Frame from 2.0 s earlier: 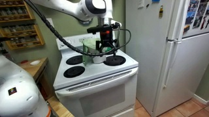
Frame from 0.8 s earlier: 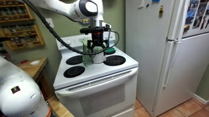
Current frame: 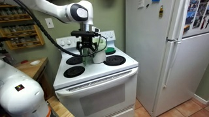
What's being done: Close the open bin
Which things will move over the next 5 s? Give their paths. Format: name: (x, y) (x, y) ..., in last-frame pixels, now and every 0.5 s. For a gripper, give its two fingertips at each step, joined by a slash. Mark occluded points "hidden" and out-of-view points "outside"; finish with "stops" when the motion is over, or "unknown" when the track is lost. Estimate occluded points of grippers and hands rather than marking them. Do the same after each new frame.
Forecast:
gripper: (93, 57)/(82, 56) (94, 56)/(83, 55) (93, 56)/(83, 55) (92, 58)/(82, 57) (91, 56)/(81, 55) (89, 56)/(82, 56) (84, 56)/(77, 55) (83, 55)/(73, 54) (85, 54)/(76, 54) (88, 57)/(78, 57) (89, 57)/(80, 58)

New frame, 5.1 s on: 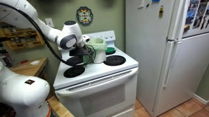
white bin with green hinged lid: (95, 51) (95, 51) (93, 51) (94, 51) (94, 50) (94, 49) (95, 48) (96, 47) (97, 46) stops
gripper: (90, 57)/(81, 58) (88, 59)/(84, 59) (86, 58)/(85, 58) (86, 56)/(85, 55) (84, 54)/(83, 54) (84, 54)/(82, 53) (85, 49)/(84, 48) (84, 46)/(83, 45) (80, 43)/(80, 42) (79, 41)/(79, 40) (79, 41)/(79, 40)

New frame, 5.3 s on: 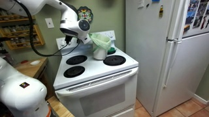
gripper: (78, 40)/(78, 38) (76, 38)/(76, 36) (76, 35)/(77, 35) (75, 35)/(77, 34) (79, 36)/(80, 36) (79, 36)/(81, 36) (80, 36)/(81, 36) (81, 37)/(83, 38) (82, 38)/(83, 39) (81, 41)/(87, 42) (81, 41)/(90, 42)

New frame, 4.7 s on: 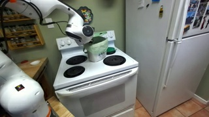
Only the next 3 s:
gripper: (80, 41)/(88, 42) (81, 41)/(90, 42) (83, 42)/(92, 41) (85, 39)/(94, 36) (85, 38)/(93, 34) (85, 37)/(91, 32) (85, 37)/(91, 32)

